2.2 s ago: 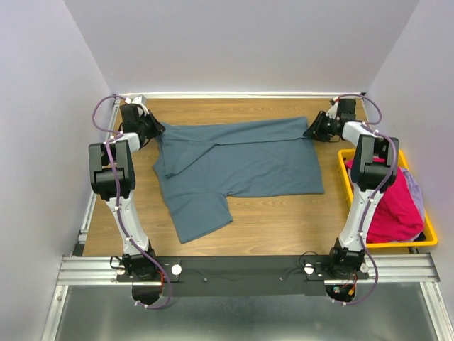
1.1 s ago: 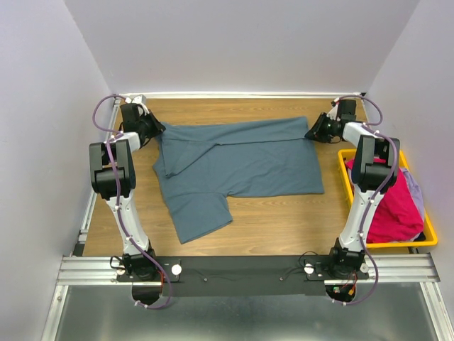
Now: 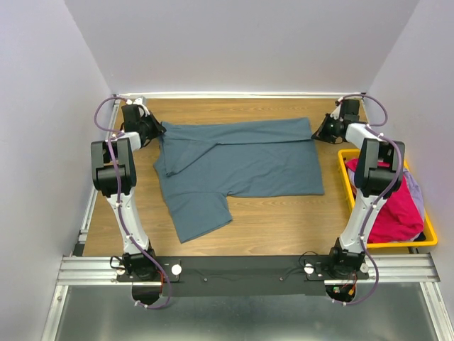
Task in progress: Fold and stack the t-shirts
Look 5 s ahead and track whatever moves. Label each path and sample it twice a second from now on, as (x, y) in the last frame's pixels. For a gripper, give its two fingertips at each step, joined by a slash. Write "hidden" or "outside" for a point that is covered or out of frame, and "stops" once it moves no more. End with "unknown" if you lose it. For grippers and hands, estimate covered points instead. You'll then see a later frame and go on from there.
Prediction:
blue-grey t-shirt: (231, 168) (231, 168) (231, 168) (231, 168) (231, 168) (232, 168) (232, 167) (233, 166) (237, 165) (241, 163) (241, 163)
robot's left gripper: (164, 129)/(164, 129) (163, 131)/(165, 129) (157, 126)/(167, 121) (159, 123)/(166, 120) (164, 122)/(165, 122) (160, 124)/(160, 124) (154, 125)/(164, 119) (164, 108)/(169, 105) (175, 125)/(178, 123) (165, 127)/(174, 122) (194, 116)/(209, 116)
robot's right gripper: (313, 137)/(313, 137) (313, 139)/(313, 139) (312, 124)/(319, 128) (306, 119)/(311, 122) (305, 121)/(306, 122) (307, 121)/(307, 121) (306, 117)/(311, 120) (298, 104)/(304, 108) (294, 114)/(299, 119) (299, 114)/(306, 119) (285, 117)/(294, 122)

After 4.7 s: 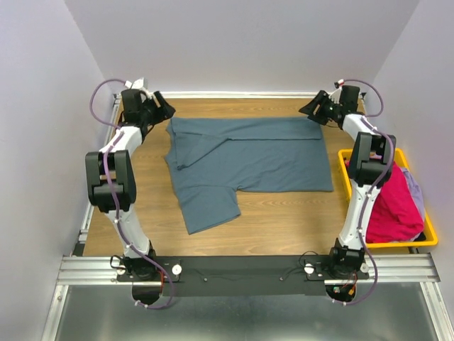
robot's left gripper: (161, 115)/(174, 110) (197, 129)/(211, 129) (197, 138)/(211, 138) (200, 137)/(211, 137) (207, 141)/(213, 141) (220, 154)/(225, 154) (201, 124)/(208, 125) (201, 131)/(206, 131) (202, 133)/(207, 134) (206, 136)/(206, 136) (212, 144)/(212, 144)
robot's right gripper: (299, 111)/(306, 117) (272, 138)/(282, 142) (277, 155)/(287, 159) (278, 155)/(288, 159) (278, 155)/(289, 158) (277, 154)/(288, 157) (276, 153)/(287, 156) (278, 157)/(289, 160) stops

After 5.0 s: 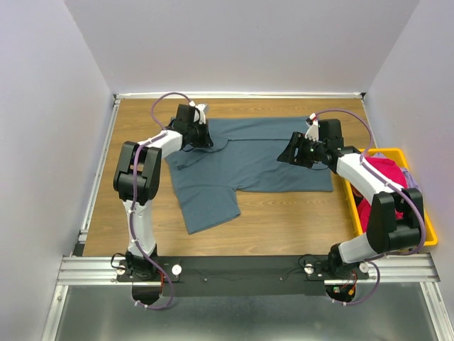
blue-grey t-shirt: (241, 163) (241, 163) (241, 163) (240, 166) (236, 173) (236, 174) (236, 174) (240, 168) stops
robot's left gripper: (212, 144)/(212, 144) (220, 151)/(220, 151) (219, 158)/(229, 155) (188, 152)/(197, 148) (182, 181)/(188, 177) (163, 147)/(171, 141) (172, 138)/(175, 136) (167, 129)/(170, 127) (160, 121)/(168, 116) (158, 159)/(173, 152) (170, 189)/(178, 186)
robot's right gripper: (278, 159)/(289, 162) (278, 160)/(289, 163) (277, 157)/(288, 160) (275, 154)/(286, 158) (276, 166)/(287, 170) (281, 126)/(290, 129) (296, 119)/(299, 121) (304, 118)/(307, 121) (305, 113)/(313, 119) (295, 144)/(308, 148) (303, 174)/(317, 178)

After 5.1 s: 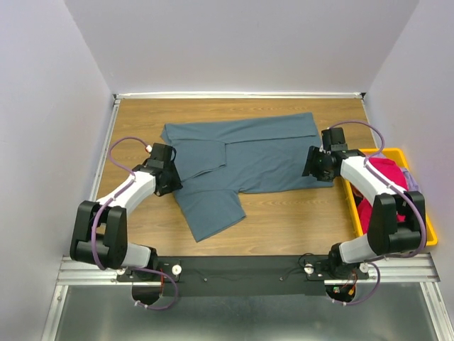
robot's left gripper: (172, 190)/(180, 187) (172, 193)/(180, 190) (173, 194)/(180, 192) (175, 193)/(175, 193) (169, 191)/(169, 191) (168, 192)/(168, 192) (168, 192)/(168, 192) (168, 192)/(168, 192) (168, 192)/(168, 192) (168, 191)/(168, 191) (163, 188)/(163, 188)
robot's right gripper: (304, 174)/(318, 178) (306, 174)/(319, 178) (310, 176)/(324, 180) (315, 178)/(328, 182) (320, 188)/(331, 193) (324, 187)/(333, 193) (324, 188)/(333, 193) (323, 187)/(330, 192) (323, 189)/(329, 193) (327, 191)/(327, 191) (330, 185)/(330, 185)

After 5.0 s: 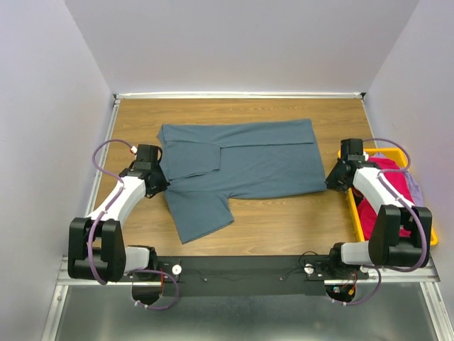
blue-grey t-shirt: (234, 169) (230, 159) (231, 156) (231, 153) (231, 153) (231, 153) (231, 153) (231, 152) (233, 150) (238, 146) (238, 145)
robot's left gripper: (163, 188)/(163, 188) (163, 174)/(163, 174) (165, 164)/(165, 164) (165, 161)/(165, 161) (164, 161)/(167, 160) (155, 164)/(174, 157) (176, 194)/(191, 190) (186, 192)/(192, 190) (186, 173)/(186, 173) (187, 124)/(187, 124) (191, 121)/(191, 121)
robot's right gripper: (330, 186)/(330, 186) (328, 162)/(328, 162) (324, 152)/(324, 152) (321, 148)/(321, 148) (318, 152)/(321, 153) (290, 138)/(302, 141) (237, 180)/(245, 181) (224, 186)/(230, 187) (220, 174)/(220, 174) (217, 139)/(217, 139) (222, 139)/(222, 139)

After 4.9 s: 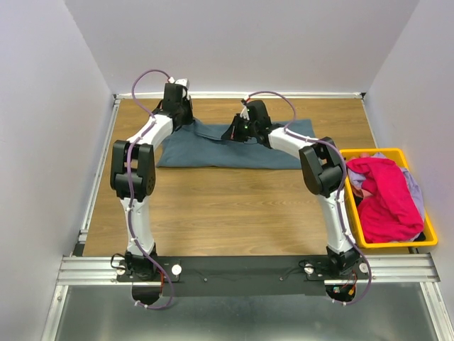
robot's left gripper: (191, 118)/(191, 118) (188, 134)/(188, 134) (185, 127)/(185, 127) (176, 131)/(191, 128) (165, 136)/(177, 132) (165, 166)/(165, 166) (153, 166)/(156, 164) (159, 151)/(164, 148) (160, 161)/(165, 157) (175, 126)/(182, 123) (177, 128)/(185, 124)
robot's right gripper: (222, 138)/(222, 138) (222, 140)/(222, 140) (222, 141)/(222, 141) (219, 141)/(223, 142) (249, 137)/(258, 141) (290, 159)/(298, 165) (295, 161)/(302, 168) (302, 161)/(306, 164) (307, 171)/(312, 174) (255, 134)/(259, 136) (220, 134)/(224, 136)

